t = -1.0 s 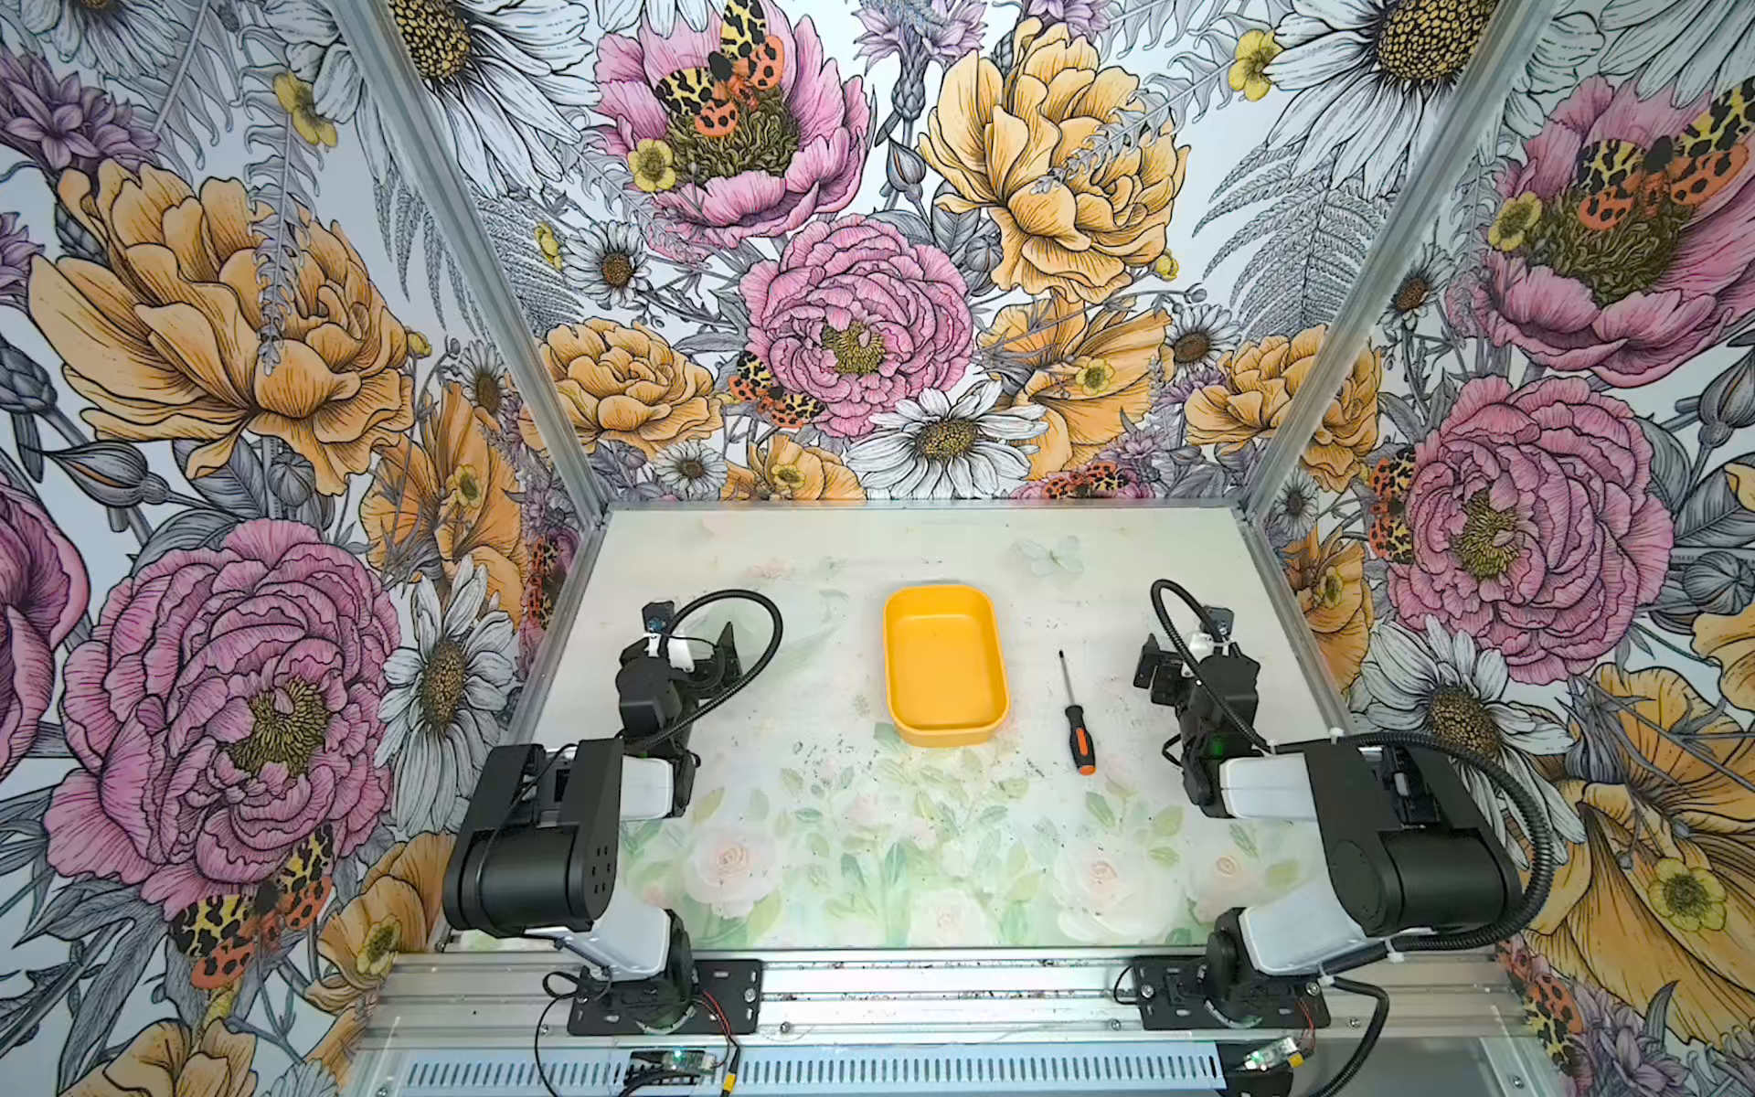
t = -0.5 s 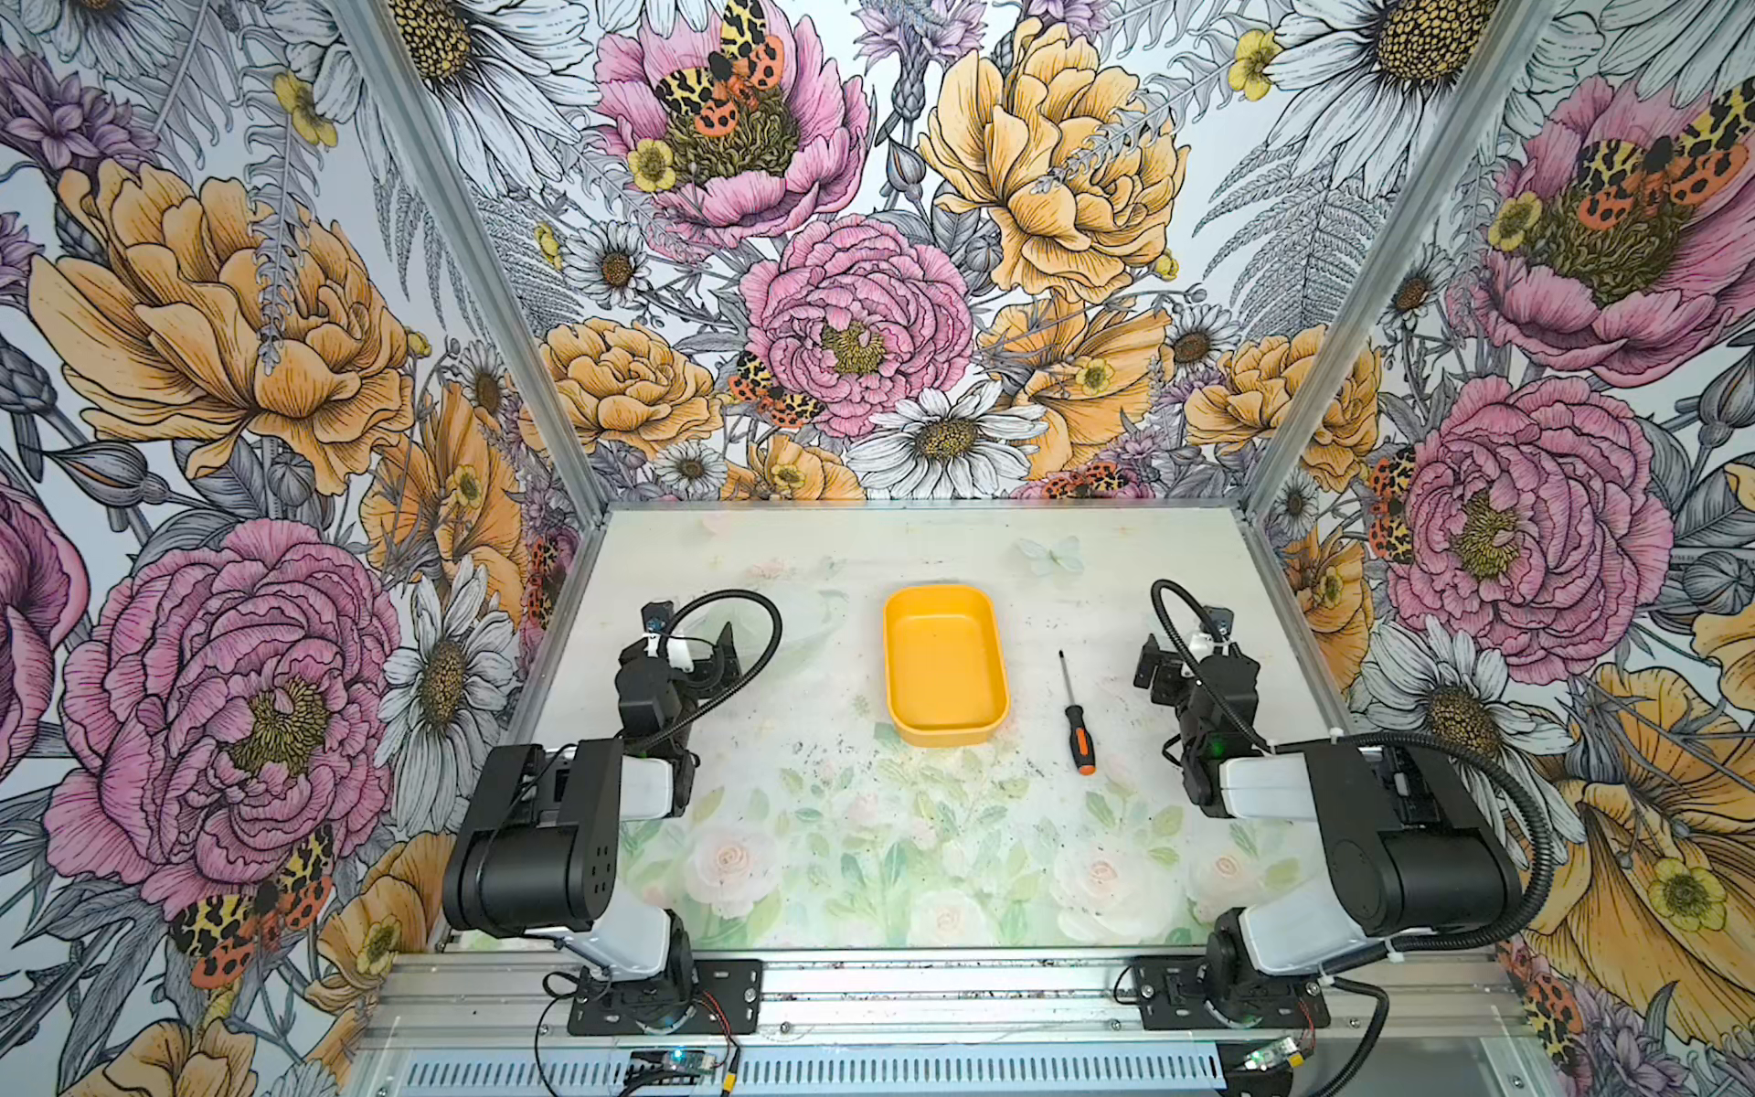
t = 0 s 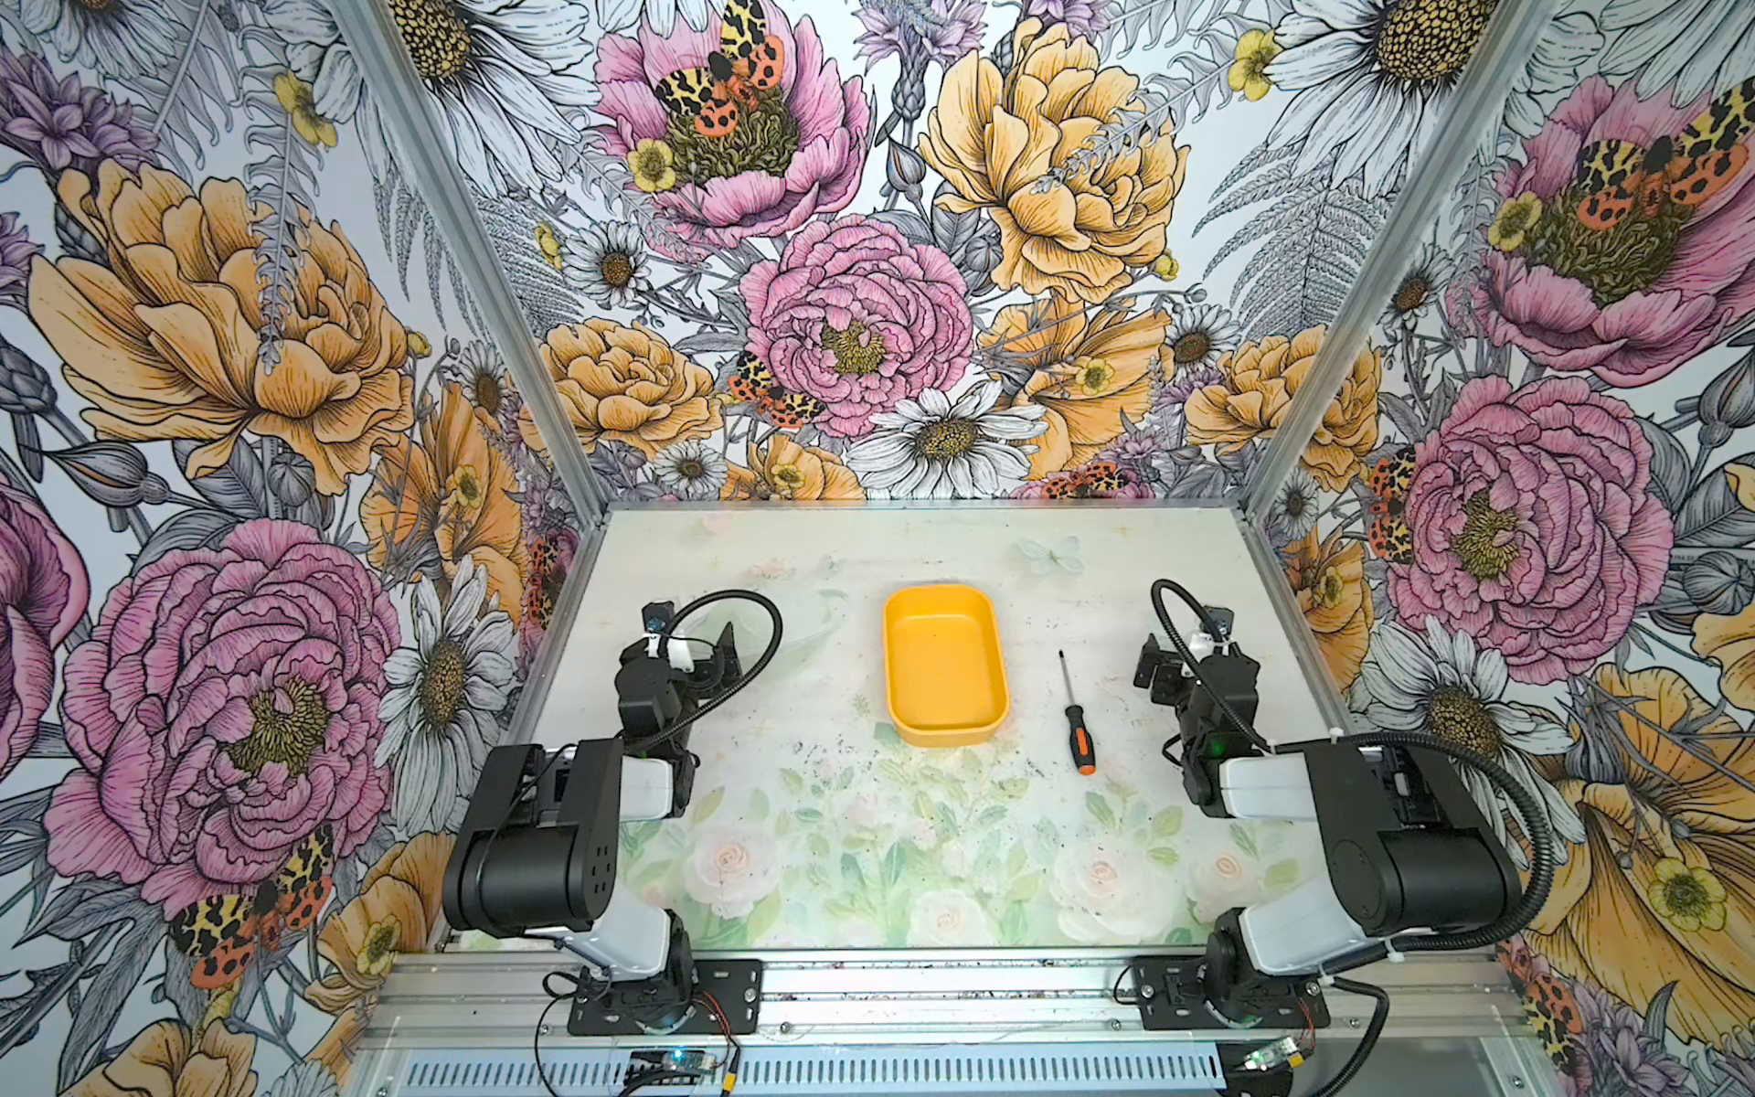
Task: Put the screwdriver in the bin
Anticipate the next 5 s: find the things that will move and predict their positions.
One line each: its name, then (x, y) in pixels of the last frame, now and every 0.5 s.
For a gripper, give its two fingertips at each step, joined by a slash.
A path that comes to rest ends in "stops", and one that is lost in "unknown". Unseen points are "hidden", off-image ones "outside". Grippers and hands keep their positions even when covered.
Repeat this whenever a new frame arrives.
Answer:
black and orange screwdriver: (1075, 719) (1075, 719) (1075, 719) (1075, 719) (1075, 719) (1077, 719) (1082, 668) (1017, 568) (919, 601) hidden hidden
left gripper: (675, 623)/(729, 623) (668, 594)/(740, 606) (706, 613)/(776, 625) (736, 643)/(799, 651) (739, 652)/(802, 658) (747, 658)/(810, 663) (749, 658)/(812, 664) (740, 655)/(803, 664) stops
right gripper: (1149, 634)/(1204, 634) (1161, 588)/(1231, 580) (1102, 642)/(1164, 631) (1053, 706)/(1107, 696) (1055, 725)/(1106, 718) (1064, 732)/(1095, 729) (1073, 688)/(1096, 686) (1006, 590)/(1031, 587) (908, 623)/(932, 620) (902, 636)/(927, 631) (908, 639)/(932, 634)

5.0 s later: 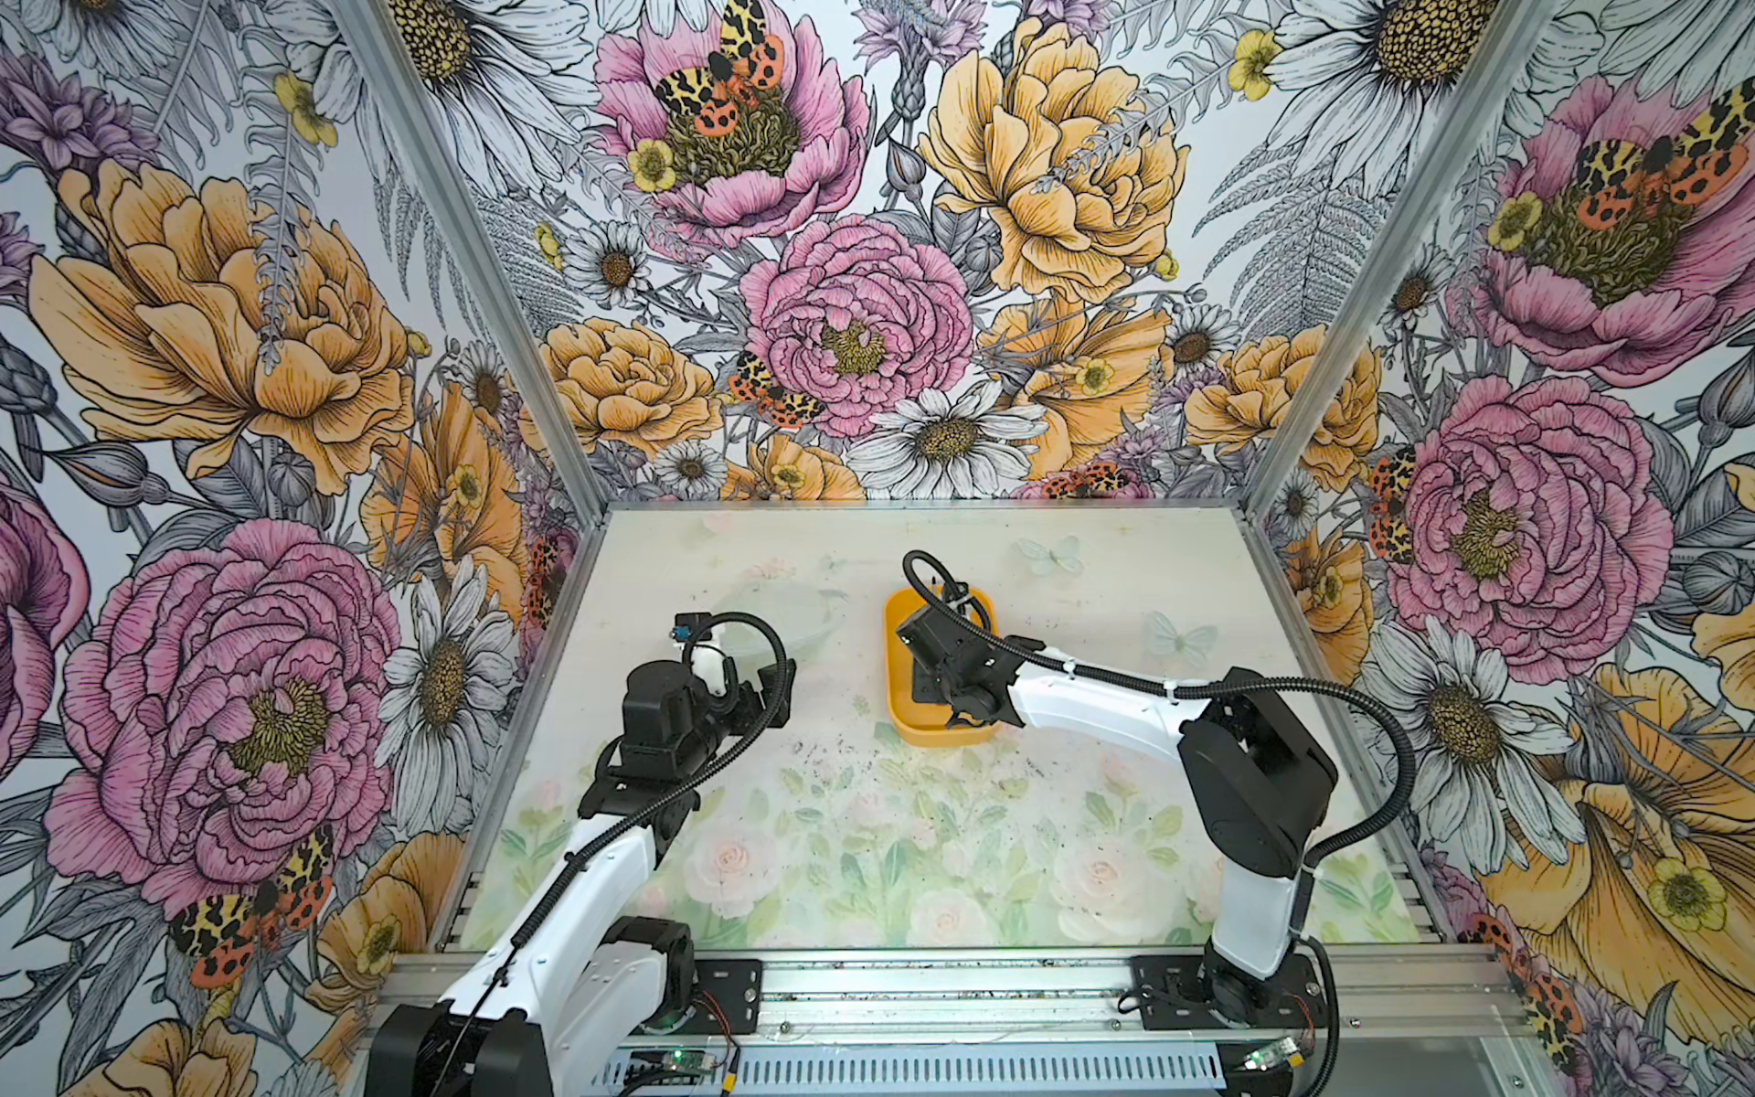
left gripper: (732, 655)/(795, 661) (729, 655)/(793, 661) (729, 655)/(793, 664) (729, 655)/(793, 664) (729, 655)/(790, 664) (702, 628)/(768, 631) (666, 623)/(724, 623) (666, 627)/(724, 627) (673, 624)/(731, 624) stops
right gripper: (908, 639)/(932, 634) (913, 647)/(938, 642) (916, 666)/(949, 661) (913, 672)/(962, 666) (943, 639)/(995, 631) (1135, 639)/(1190, 636) (1138, 647)/(1193, 647) (1147, 636)/(1202, 636) stops

